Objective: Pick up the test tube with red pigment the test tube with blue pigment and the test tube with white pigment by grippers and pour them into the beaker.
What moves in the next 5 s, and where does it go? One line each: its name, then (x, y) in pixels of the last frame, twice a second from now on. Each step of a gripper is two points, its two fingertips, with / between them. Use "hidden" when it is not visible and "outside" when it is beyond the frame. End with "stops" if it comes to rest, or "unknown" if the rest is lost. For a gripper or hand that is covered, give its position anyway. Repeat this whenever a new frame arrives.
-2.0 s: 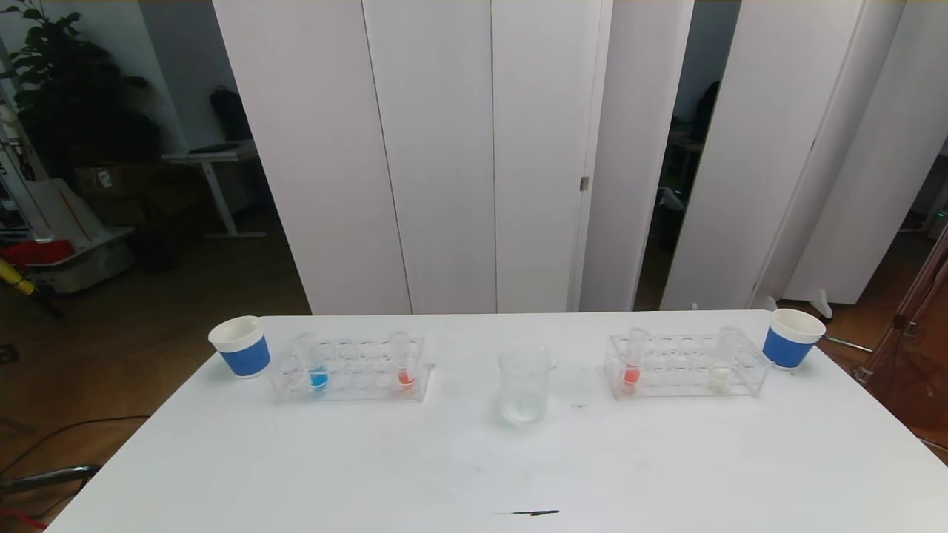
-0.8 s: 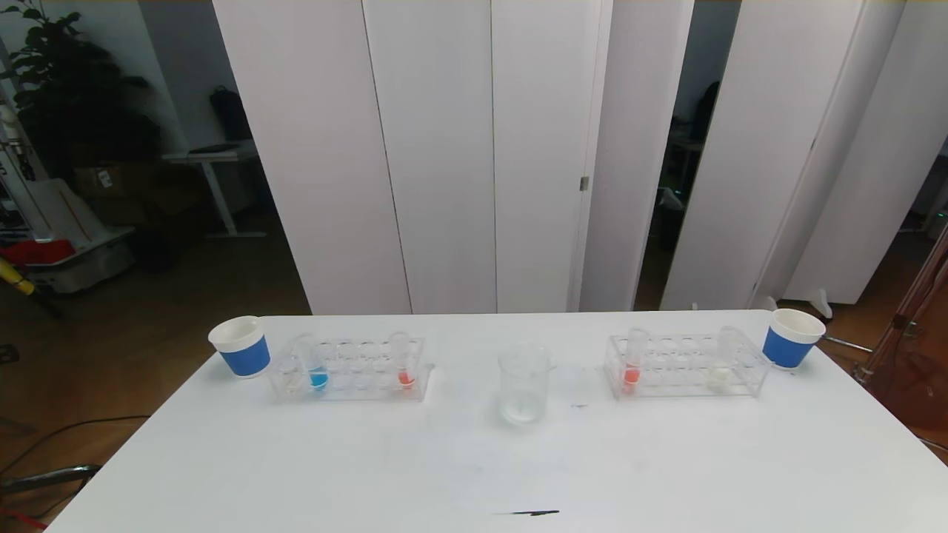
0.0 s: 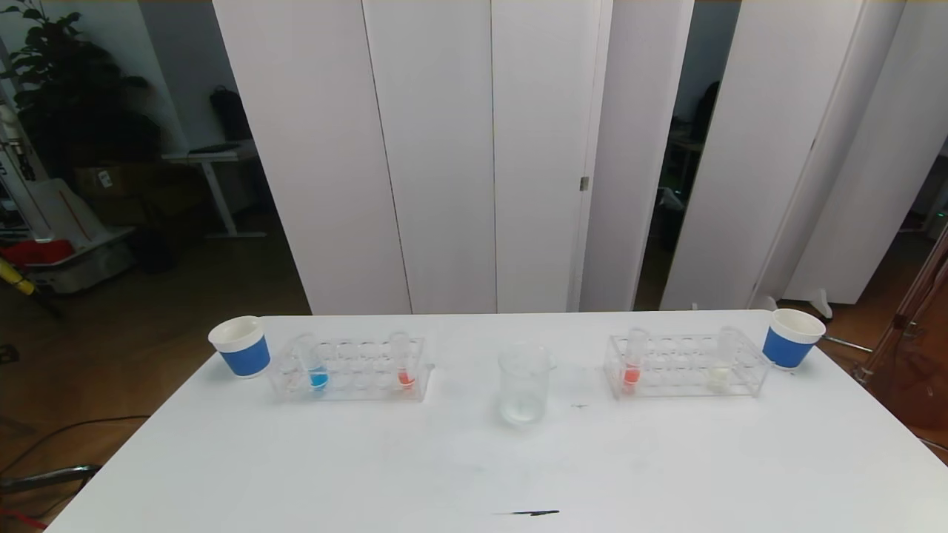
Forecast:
right gripper: outside outside outside outside outside outside outside (661, 348)/(738, 346) (648, 348)/(720, 347) (630, 347)/(695, 347) (618, 345)/(679, 345)

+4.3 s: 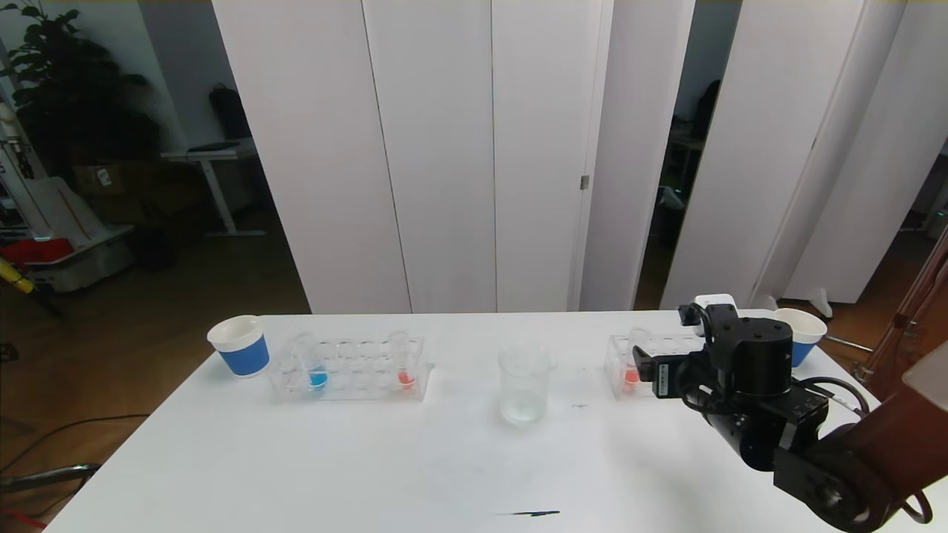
test tube with red pigment: (634, 363) (634, 363) (634, 363) (634, 363) (634, 363) (634, 361) (639, 335) (636, 285) (612, 256) (578, 243) (545, 250)
right gripper: (635, 348)/(702, 348) (623, 346)/(686, 346) (611, 344)/(671, 344) (601, 342)/(656, 342) (617, 343)/(646, 343) (620, 342)/(644, 342) (624, 319)/(649, 319) (619, 269)/(647, 268) (593, 241)/(621, 238) (558, 231)/(586, 226) (523, 244)/(554, 234)

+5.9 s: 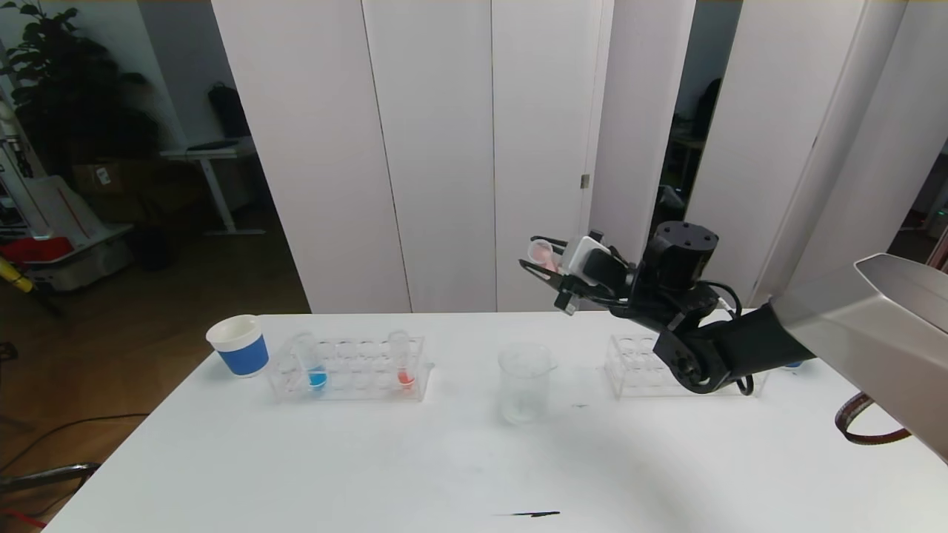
test tube with red pigment: (542, 259) (542, 272) (544, 278) (545, 280) (546, 281) (544, 280) (542, 278) (540, 276) (539, 274) (538, 270) (542, 237)
right gripper: (520, 262)/(532, 238) (519, 280)/(527, 255) (521, 287)/(526, 264) (523, 288)/(526, 265) (524, 290)/(527, 267) (522, 290)/(525, 268) (521, 287)/(523, 265) (519, 285)/(521, 264) (517, 284)/(519, 264) (516, 280)/(518, 261) (522, 242)/(526, 217)

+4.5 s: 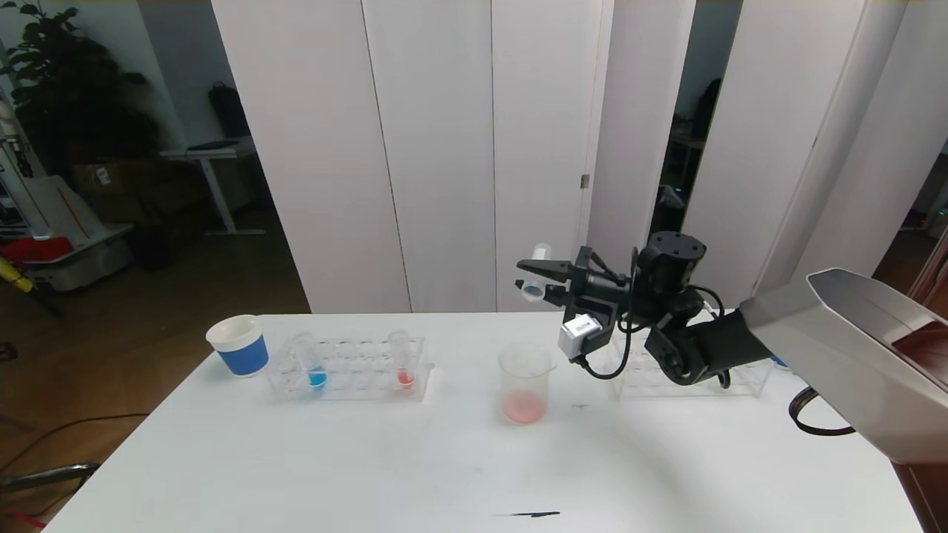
test tube with red pigment: (538, 272) (542, 239) (551, 212) (597, 225) (642, 238) (708, 233) (841, 175) (916, 185) (874, 244) (829, 282) (803, 308)
right gripper: (515, 283)/(517, 264) (522, 245)/(526, 220) (534, 213)/(540, 185) (580, 219)/(594, 203) (627, 225)/(647, 220) (694, 211)/(719, 217) (829, 151)/(855, 160) (913, 161)/(936, 171) (862, 224)/(884, 232) (816, 267)/(837, 273) (787, 293)/(809, 298)

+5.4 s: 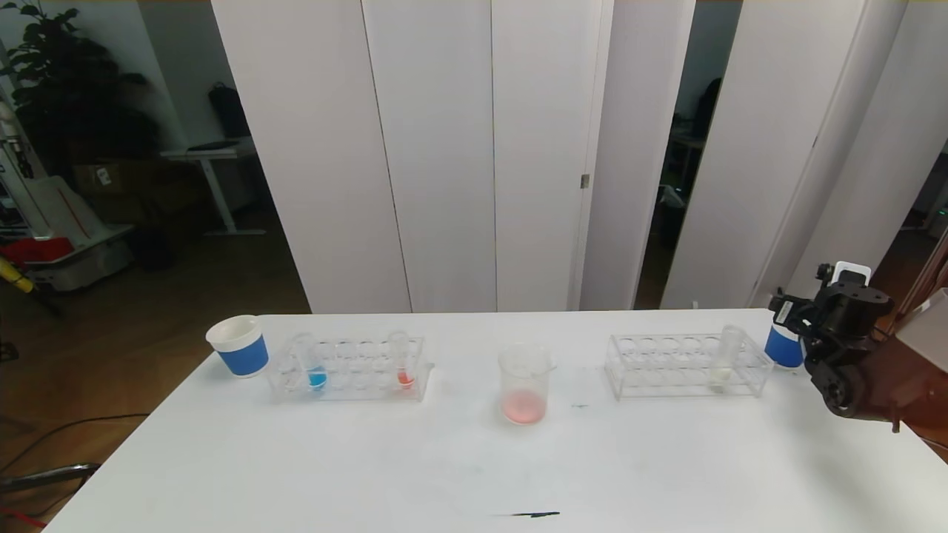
right gripper: (779, 290)/(818, 299) (793, 261)/(840, 270) (833, 212)/(885, 224) outside outside outside outside outside outside outside outside

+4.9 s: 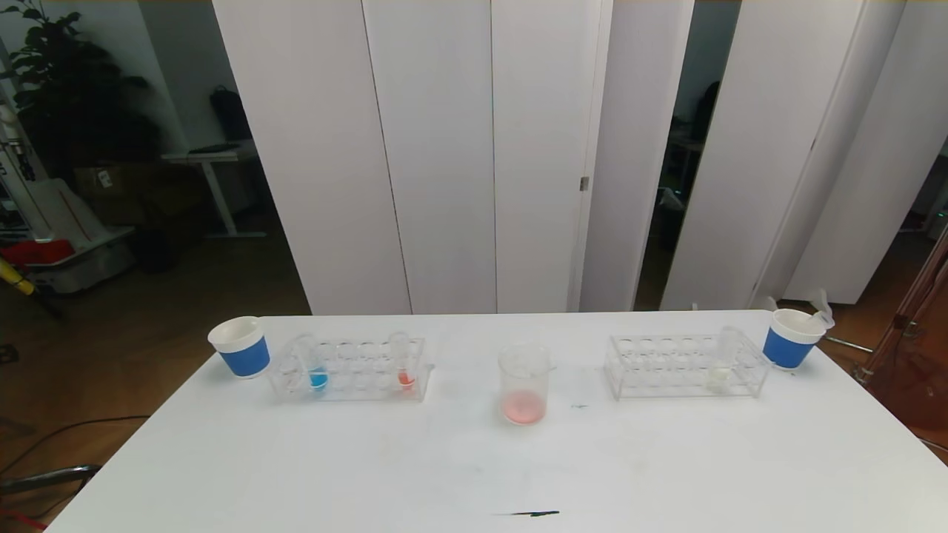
left gripper: outside outside outside outside outside outside (299, 330)/(224, 338) (308, 335)/(236, 342) (323, 343)/(256, 349) (334, 349)/(274, 355) (329, 347)/(279, 353)

